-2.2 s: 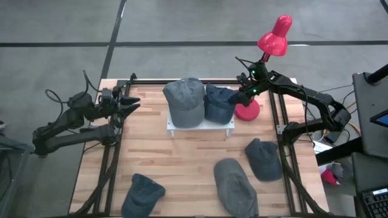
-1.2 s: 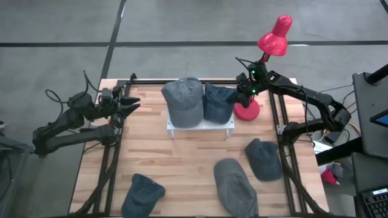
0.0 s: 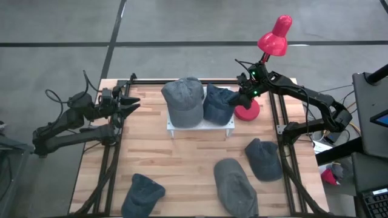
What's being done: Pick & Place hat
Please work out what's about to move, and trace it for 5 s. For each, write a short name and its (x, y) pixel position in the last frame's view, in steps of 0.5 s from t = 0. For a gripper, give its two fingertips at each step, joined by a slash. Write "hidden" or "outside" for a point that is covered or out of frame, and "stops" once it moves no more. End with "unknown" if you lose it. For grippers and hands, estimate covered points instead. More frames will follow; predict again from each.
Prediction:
robot's right gripper: (229, 104)/(229, 101) (231, 107)/(232, 103) (235, 106)/(237, 101) (240, 96)/(244, 92) (234, 93)/(238, 90) (231, 89)/(233, 86) (222, 93)/(224, 90) (217, 90)/(219, 87) (220, 87)/(222, 84) (238, 113)/(239, 109) (257, 132)/(259, 129)

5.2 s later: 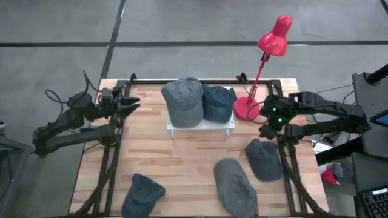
navy blue cap: (264, 159) (264, 159) (264, 159) (264, 159) (264, 159) (264, 159) (264, 160) (263, 160) (256, 158) (252, 150) (246, 138)
robot's right gripper: (260, 137)/(262, 135) (263, 146)/(268, 144) (264, 151)/(271, 148) (262, 154)/(270, 150) (263, 158)/(271, 153) (260, 161)/(268, 156) (261, 160)/(267, 157) (263, 159)/(263, 159) (260, 159)/(260, 159) (255, 151)/(255, 151) (252, 139)/(252, 139)

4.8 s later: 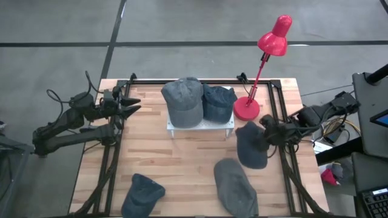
navy blue cap: (252, 145) (238, 127) (228, 106) (221, 96) (221, 92) (219, 95) (218, 97) stops
robot's right gripper: (255, 143)/(255, 143) (240, 126)/(240, 126) (233, 103)/(233, 102) (223, 93)/(223, 93) (223, 90)/(223, 90) (219, 94)/(220, 94) (219, 95)/(219, 95) (218, 96)/(220, 96) stops

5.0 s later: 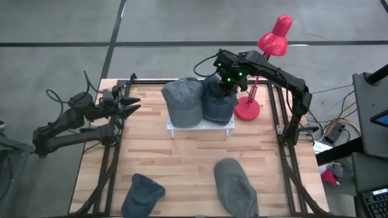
gray cap: (236, 188) (236, 188) (236, 188) (236, 188) (236, 188) (236, 188) (236, 188) (236, 188) (236, 188) (237, 186) (234, 179)
robot's right gripper: (217, 98)/(221, 98) (221, 96)/(224, 95) (220, 108)/(222, 106) (224, 131)/(225, 128) (237, 152)/(239, 150) (249, 174)/(253, 171) (246, 191)/(254, 187) (244, 192)/(252, 189) (243, 193)/(250, 190) (247, 189)/(247, 189) (245, 171)/(245, 171)

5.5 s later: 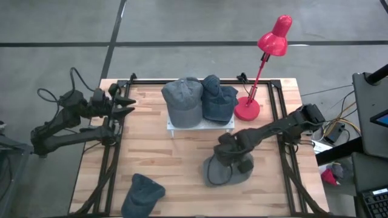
gray cap: (229, 169) (217, 170) (204, 174) stops
robot's left gripper: (143, 102)/(142, 108) (146, 102)/(145, 109) (146, 102)/(145, 108) (146, 103)/(145, 110) (148, 106)/(147, 112) (149, 106)/(148, 112) (151, 112)/(149, 118) (163, 122)/(162, 129) (173, 139)/(173, 147) (185, 155)/(186, 163) (194, 164)/(195, 171)
robot's right gripper: (231, 158)/(231, 158) (217, 159)/(217, 159) (200, 164)/(200, 164) (199, 163)/(199, 163) (202, 163)/(200, 159) (206, 161)/(204, 156) (217, 161)/(217, 157) (228, 157)/(228, 155) (233, 153)/(233, 151) (242, 148)/(242, 147) (246, 148)/(246, 146)

